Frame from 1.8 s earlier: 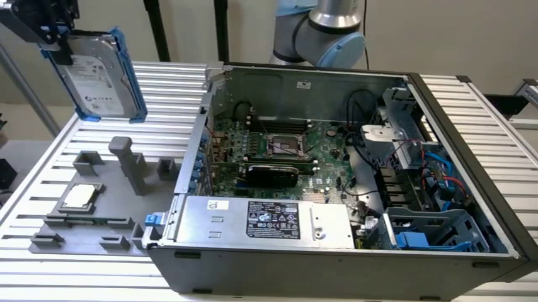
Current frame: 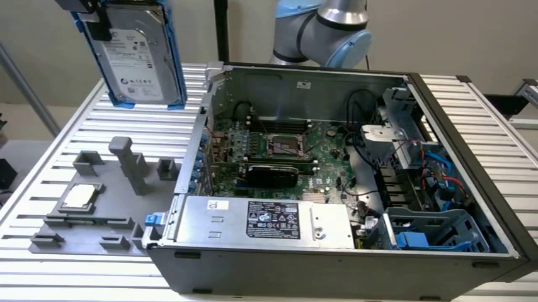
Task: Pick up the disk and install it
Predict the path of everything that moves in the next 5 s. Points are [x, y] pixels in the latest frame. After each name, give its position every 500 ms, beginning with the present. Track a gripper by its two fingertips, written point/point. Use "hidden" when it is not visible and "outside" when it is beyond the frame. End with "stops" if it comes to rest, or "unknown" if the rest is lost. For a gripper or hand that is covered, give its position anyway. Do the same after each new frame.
hard disk in blue caddy: [134, 55] [149, 58] [165, 61] [182, 65] [200, 69] [217, 73] [235, 78] [254, 83] [273, 88] [292, 92] [315, 98]
gripper: [116, 35]/[116, 35] [132, 39]/[132, 39] [149, 42]/[149, 42] [166, 46]/[166, 46] [183, 51]/[183, 51] [201, 55]/[201, 55] [220, 59]/[220, 59] [239, 64]/[239, 64] [258, 68]/[258, 68] [278, 73]/[278, 73] [299, 78]/[299, 78]

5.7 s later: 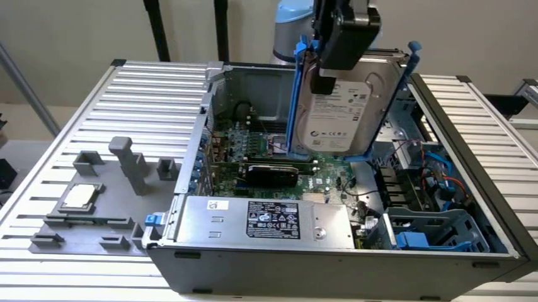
hard disk in blue caddy: [346, 105] [370, 112] [386, 119] [402, 126] [421, 137] [440, 148] [459, 158] [473, 165] [484, 168] [490, 169] [490, 169]
gripper: [329, 85]/[329, 85] [350, 91]/[350, 91] [369, 99]/[369, 99] [385, 108]/[385, 108] [403, 118]/[403, 118] [423, 129]/[423, 129] [450, 139]/[450, 139] [473, 143]/[473, 143] [487, 147]/[487, 147] stops

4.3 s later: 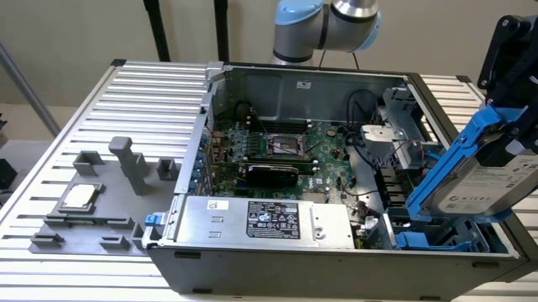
hard disk in blue caddy: [490, 169] [490, 169] [490, 169] [489, 170] [486, 172] [481, 175] [476, 179] [471, 182] [467, 185] [463, 187] [460, 189]
gripper: [486, 148]/[486, 148] [486, 148]/[486, 148] [486, 148]/[486, 148] [486, 148]/[486, 148] [484, 149]/[484, 149] [478, 154]/[478, 154] [473, 159]/[473, 159] [468, 163]/[468, 163] [464, 167]/[464, 167] [461, 169]/[461, 169] [458, 170]/[458, 170]

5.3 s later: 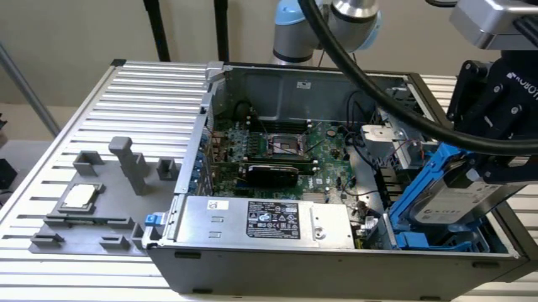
hard disk in blue caddy: [458, 190] [455, 193] [452, 195] [449, 199] [445, 202] [443, 204] [440, 207] [438, 209] [436, 212] [433, 214] [430, 217]
gripper: [456, 171]/[456, 171] [454, 173]/[454, 173] [450, 176]/[450, 176] [447, 179]/[447, 179] [443, 183]/[443, 183] [440, 186]/[440, 186] [437, 190]/[437, 190] [434, 193]/[434, 193] [434, 196]/[434, 196] [433, 199]/[433, 199] [430, 202]/[430, 202]

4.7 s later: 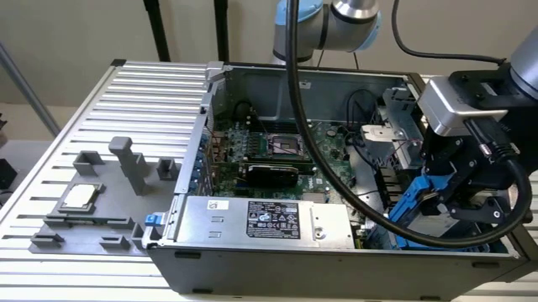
hard disk in blue caddy: [432, 216] [429, 218] [426, 221] [422, 225] [421, 226] [420, 226] [419, 227] [418, 232] [417, 236] stops
gripper: [432, 200]/[432, 200] [429, 204]/[429, 204] [425, 207]/[425, 207] [421, 211]/[421, 211] [418, 214]/[418, 214] [417, 214]/[417, 214] [414, 201]/[425, 225] [409, 182]/[437, 241] [410, 181]/[438, 241] [414, 175]/[443, 235] [424, 206]/[424, 206]

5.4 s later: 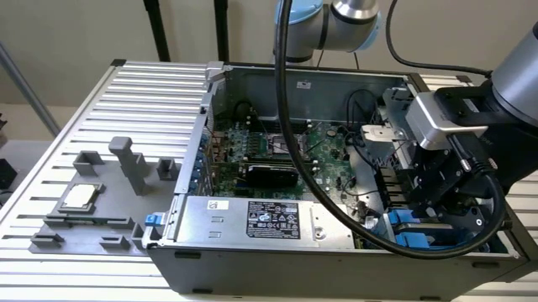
gripper: [424, 206]/[424, 206] [424, 206]/[424, 206] [424, 206]/[424, 206] [426, 205]/[426, 205] [440, 196]/[440, 196] [460, 190]/[460, 190] [476, 188]/[476, 188] [478, 189]/[478, 189] [471, 188]/[471, 188] [466, 190]/[466, 190] [458, 192]/[458, 192]

